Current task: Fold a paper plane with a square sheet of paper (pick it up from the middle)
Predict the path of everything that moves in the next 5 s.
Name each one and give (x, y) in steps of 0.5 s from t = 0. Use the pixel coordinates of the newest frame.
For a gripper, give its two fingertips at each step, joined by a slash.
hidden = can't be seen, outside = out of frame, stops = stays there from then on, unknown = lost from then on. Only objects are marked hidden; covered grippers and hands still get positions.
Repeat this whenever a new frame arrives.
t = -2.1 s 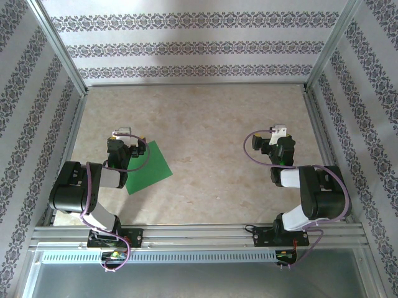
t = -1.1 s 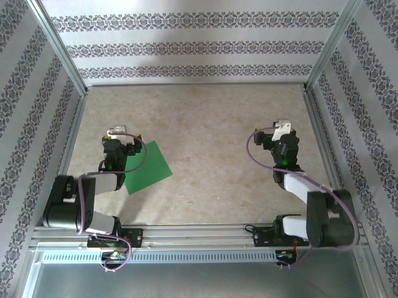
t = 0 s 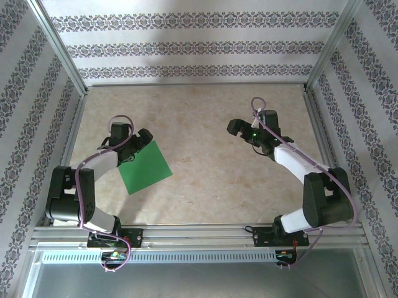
green paper sheet: (142, 167) (145, 166) (163, 167) (182, 170) (189, 171) (189, 170) (193, 159) stops
robot's left gripper: (135, 150)/(149, 137) (143, 154)/(157, 142) (158, 153)/(173, 144) (191, 159)/(206, 151) (165, 144)/(184, 137) (163, 147)/(182, 142) (173, 149)/(192, 146) (186, 153)/(206, 156) (187, 154)/(205, 156) (188, 156)/(204, 158) (188, 157)/(203, 158)
robot's right gripper: (230, 126)/(246, 134) (226, 126)/(241, 134) (226, 126)/(241, 134) (226, 127)/(240, 136) (198, 160)/(208, 163) (195, 158)/(205, 162) (201, 145)/(211, 150) (232, 141)/(246, 151) (234, 140)/(251, 150) stops

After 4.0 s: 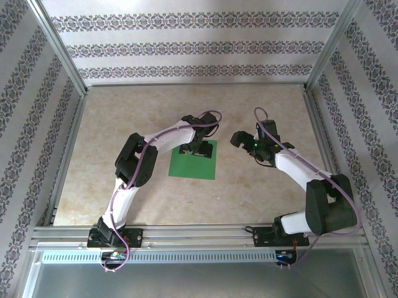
robot's left gripper: (187, 153)/(205, 156) (188, 156)/(204, 158) (188, 157)/(203, 158) (191, 157)/(200, 158) (197, 146)/(202, 144) (189, 155)/(194, 153) (186, 157)/(191, 156) (186, 158)/(192, 157) stops
robot's right gripper: (234, 140)/(251, 150) (234, 140)/(250, 150) (234, 141)/(250, 151) (234, 141)/(250, 151) (233, 138)/(248, 149) (228, 138)/(242, 149) (225, 141)/(239, 151) (225, 142)/(240, 152) (225, 142)/(240, 152) (224, 143)/(239, 153) (214, 149)/(222, 154)

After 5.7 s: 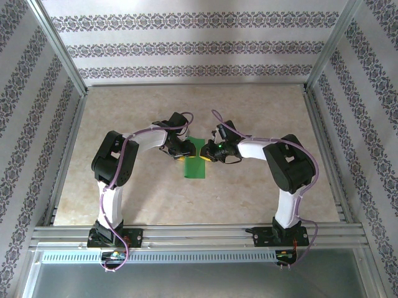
robot's left gripper: (185, 161)/(192, 160) (185, 161)/(192, 159) (182, 152)/(191, 152) (193, 150)/(197, 148) (187, 157)/(190, 156) (181, 158)/(184, 157) (191, 158)/(194, 157) (181, 166)/(184, 165) (190, 166)/(193, 165) (181, 178)/(184, 177) (187, 162)/(190, 161)

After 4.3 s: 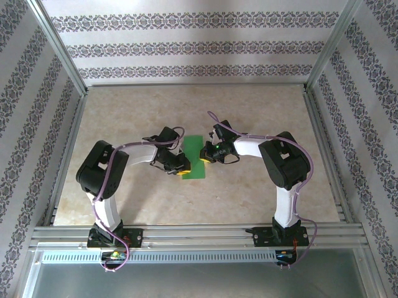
robot's left gripper: (187, 173)/(190, 172) (181, 173)/(184, 172) (186, 166)/(189, 166) (178, 177)/(181, 177) (185, 174)/(187, 173) (183, 168)/(185, 168) (190, 155)/(192, 154) (181, 150)/(183, 149) (191, 144)/(193, 143) (188, 147)/(190, 146) (180, 139)/(182, 138)

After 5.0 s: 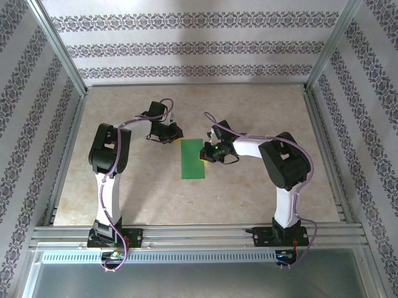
green paper sheet: (193, 159) (195, 160) (197, 161) (197, 161) (200, 158) (201, 156) (201, 156) (204, 155) (204, 155) (199, 156) (197, 156)
robot's left gripper: (180, 139)/(182, 138) (185, 137)/(187, 136) (182, 150)/(184, 149) (179, 150)/(182, 148) (189, 154)/(192, 152) (196, 158)/(198, 157) (191, 167)/(193, 166) (190, 163)/(192, 162) (199, 153)/(201, 152) (192, 155)/(193, 154) (193, 151)/(195, 150)
robot's right gripper: (202, 161)/(203, 161) (202, 161)/(203, 161) (204, 161)/(205, 162) (196, 151)/(198, 152) (203, 147)/(204, 148) (205, 146)/(206, 147) (205, 146)/(207, 146) (206, 140)/(211, 143) (217, 154)/(223, 159) (217, 157)/(223, 162) (214, 160)/(219, 165)

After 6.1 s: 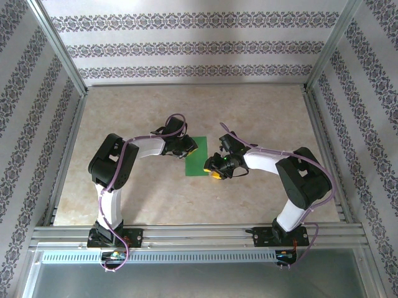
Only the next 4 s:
robot's left gripper: (193, 150)/(196, 148) (189, 145)/(192, 143) (188, 146)/(191, 144) (188, 146)/(191, 144) (188, 146)/(191, 144) (188, 146)/(191, 144) (188, 146)/(191, 144) (189, 143)/(193, 141) (190, 149)/(193, 147)

